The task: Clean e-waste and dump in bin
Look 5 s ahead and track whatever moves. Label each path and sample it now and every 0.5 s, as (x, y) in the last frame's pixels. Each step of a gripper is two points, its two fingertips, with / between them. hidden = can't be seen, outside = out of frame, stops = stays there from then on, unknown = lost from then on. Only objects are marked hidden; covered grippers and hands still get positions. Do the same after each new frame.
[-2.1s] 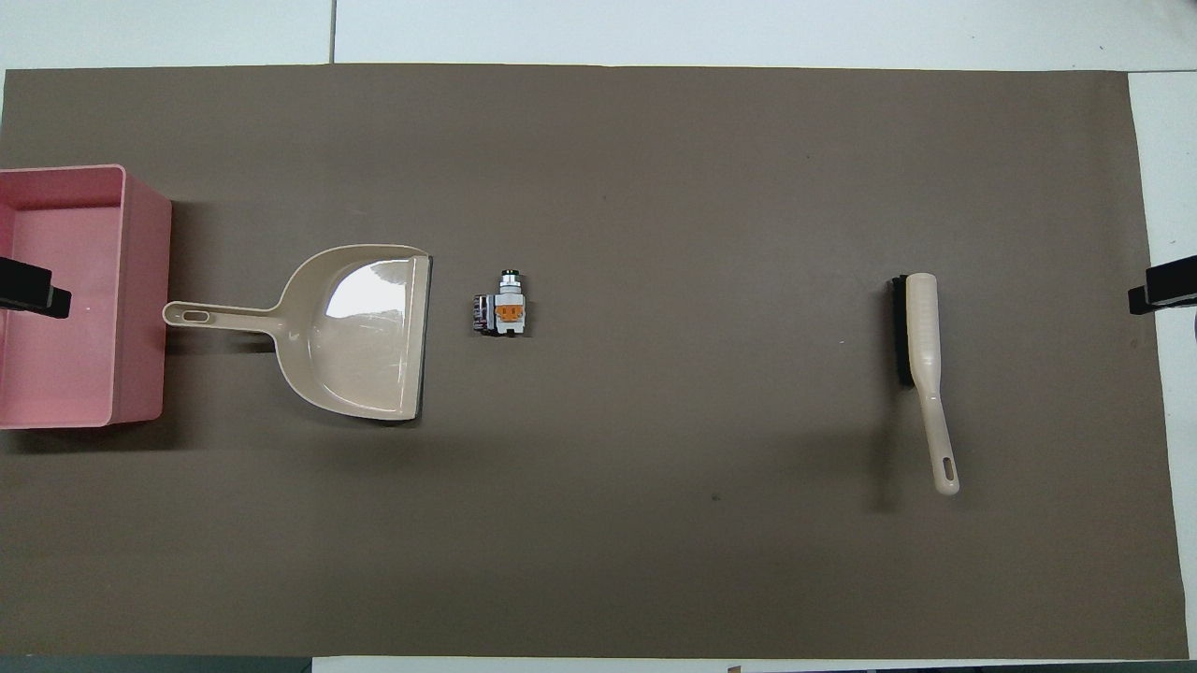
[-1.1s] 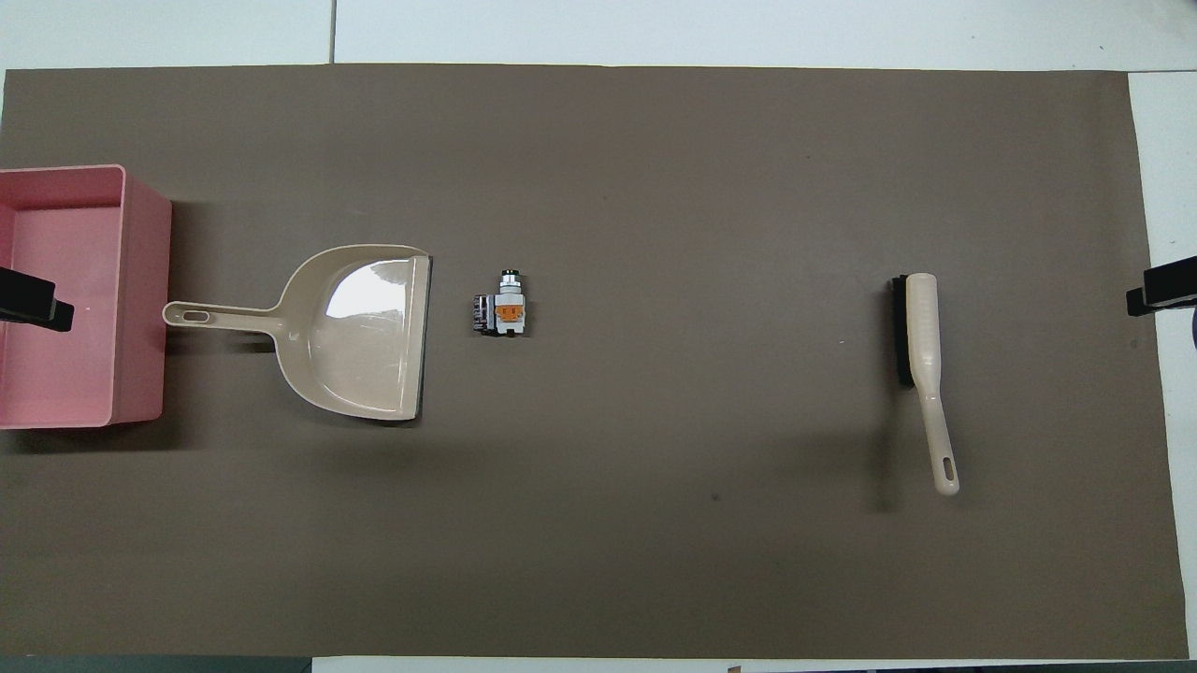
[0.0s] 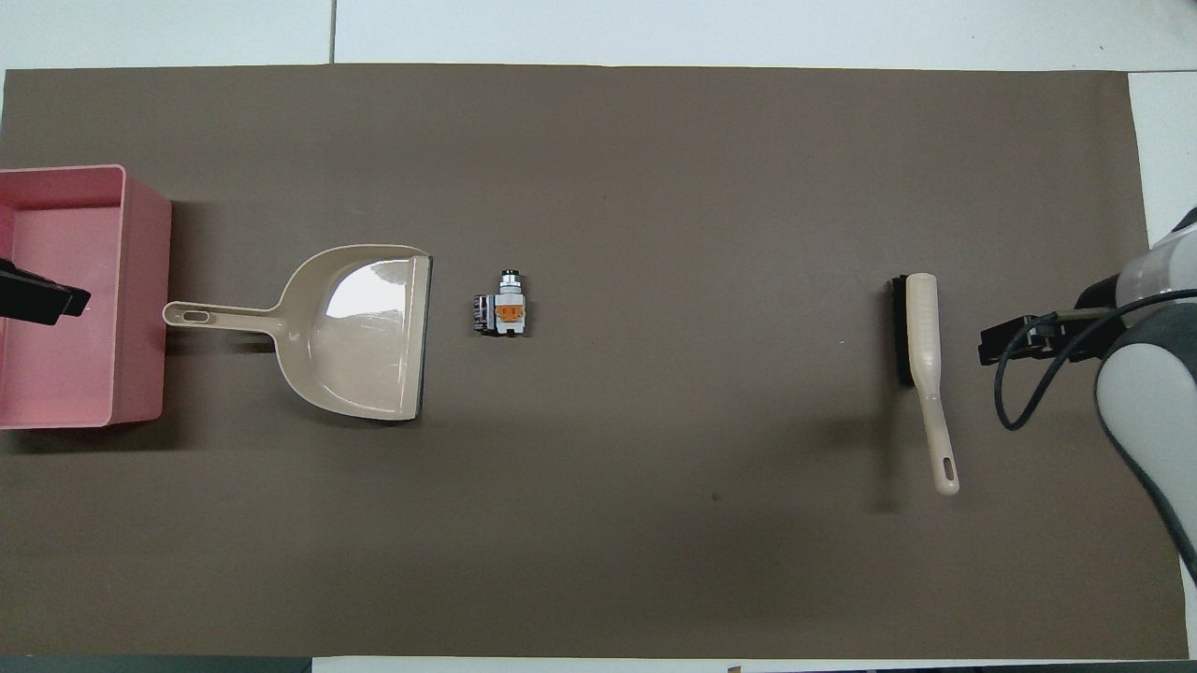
beige dustpan: (339, 329) (339, 329) (339, 329) (339, 329) (339, 329) (339, 329) (339, 321) (336, 308) (325, 309) (322, 318) (331, 322)
beige hand brush: (924, 368) (924, 368) (924, 368) (924, 368) (924, 368) (924, 368) (920, 365) (902, 346) (870, 312) (817, 320) (754, 328)
robot's left gripper: (64, 301)/outside (89, 322)/(60, 235) (155, 327)/(143, 248) (209, 327)/(201, 257) (235, 337)/(226, 273) (239, 341)/(232, 281) (246, 336)/(240, 288) (247, 324)/(244, 300) (227, 309)/(229, 284) (222, 310)/(227, 285) (233, 310)/(238, 285)
robot's right gripper: (1063, 351)/(980, 355) (1016, 388)/(941, 389) (990, 406)/(919, 408) (976, 426)/(911, 428) (966, 435)/(910, 437) (958, 439)/(913, 441) (943, 440)/(924, 441) (939, 423)/(919, 425) (903, 386)/(882, 389) (851, 394)/(830, 398) (787, 400)/(766, 404)

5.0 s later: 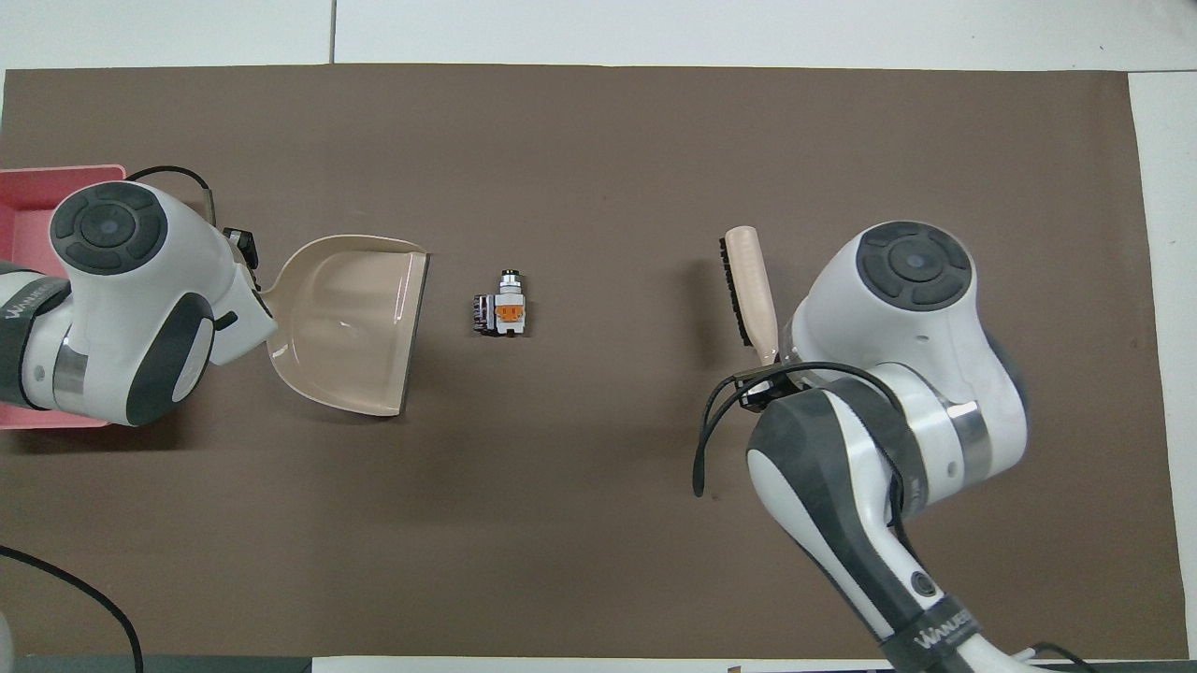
beige dustpan: (331, 322) (335, 326) (342, 332) (346, 333) (356, 329) (363, 327) stops
beige hand brush: (759, 327) (692, 338) (636, 346) (602, 343) (580, 349) (567, 346) (543, 348) (518, 348) (484, 339) (456, 342) (440, 348)
grey push-button switch: (509, 305) (509, 305) (509, 305) (509, 305) (509, 305) (509, 305) (505, 304) (490, 301) (461, 295) (437, 289) (425, 286)
robot's left gripper: (233, 310)/(238, 285) (244, 321)/(249, 296) (246, 325)/(250, 300) (246, 327)/(250, 303) (261, 326)/(264, 301) stops
robot's right gripper: (793, 399)/(773, 403) (719, 405)/(699, 409) (649, 417)/(630, 419) (624, 414)/(605, 416) (601, 419)/(582, 421) (583, 414)/(564, 415) (556, 418)/(537, 419) (525, 419)/(506, 419) (484, 413)/(465, 412) (454, 417)/(434, 415) (432, 422)/(412, 419)

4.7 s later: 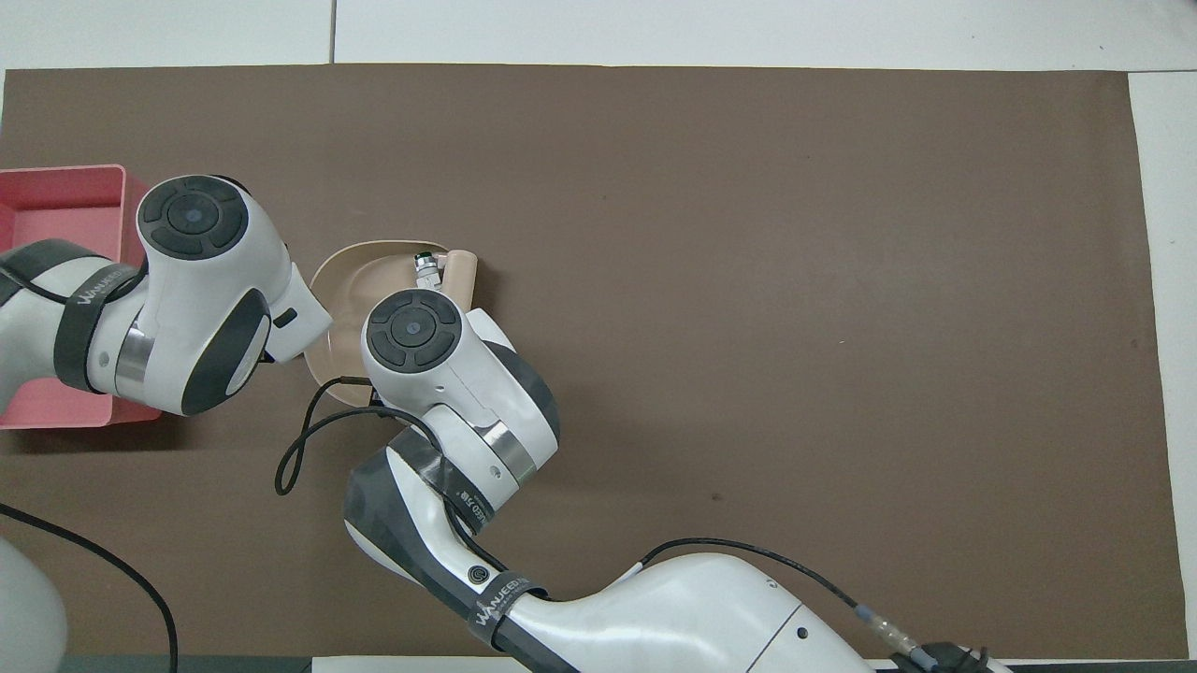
beige dustpan: (365, 325) (369, 327) (372, 329) (364, 327) (354, 322) (293, 308) (158, 304) (45, 312) (4, 313) hidden hidden
beige hand brush: (447, 346) (437, 349) (428, 351) (480, 335) (668, 309) (894, 336) (949, 363) (952, 379) (945, 385) (942, 391) (941, 396)
grey push-button switch: (428, 286) (423, 286) (417, 286) hidden (409, 274) (353, 258) (223, 248) (85, 253) hidden hidden hidden
black capacitor: hidden hidden hidden hidden (394, 314) (337, 299) (207, 294) (73, 302) hidden hidden (93, 341)
robot's left gripper: (269, 326)/(271, 301) (269, 322)/(272, 298) (280, 323)/(284, 299) (276, 323)/(281, 299) (257, 316)/(262, 291) (192, 307)/(197, 280) (37, 303)/(40, 273) outside outside outside outside
robot's right gripper: (445, 420)/(426, 418) (418, 427)/(398, 424) (412, 431)/(392, 427) (474, 418)/(452, 416) (703, 393)/(680, 395) (937, 419)/(915, 421) (1002, 444)/(982, 446) (989, 453)/(969, 455) (981, 457)/(961, 459) (993, 457)/(949, 461) (1044, 411)/(967, 418)

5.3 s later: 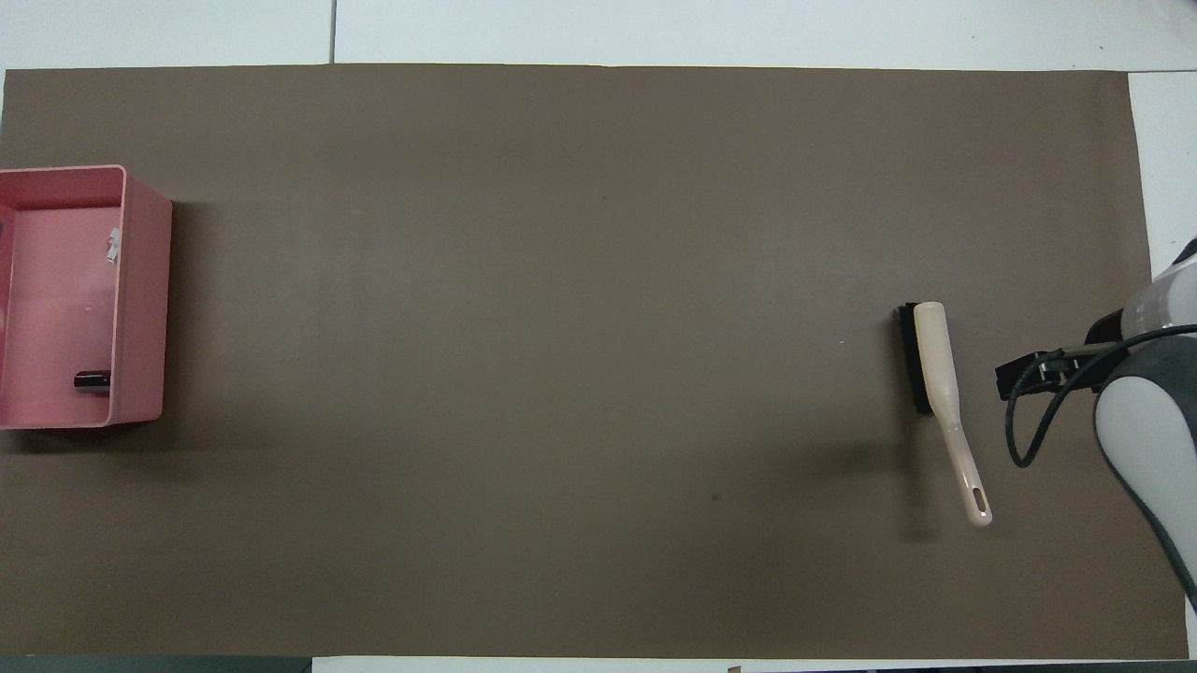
beige dustpan: hidden (105, 300) (281, 328) (298, 336) (317, 332) stops
black capacitor: (92, 381) (90, 409) (90, 409) hidden hidden hidden (90, 409) stops
robot's left gripper: outside outside (178, 312)/(185, 286) (200, 328)/(205, 303) (225, 330)/(227, 305) (226, 335)/(218, 280) (192, 384)/(134, 332) (164, 334)/(74, 323) (72, 295)/outside stops
robot's right gripper: (1094, 380)/(1007, 387) outside/(1104, 365) outside/(1136, 353) outside/(1119, 330) outside/(1138, 325) outside/(1137, 326) outside/(1137, 310) stops

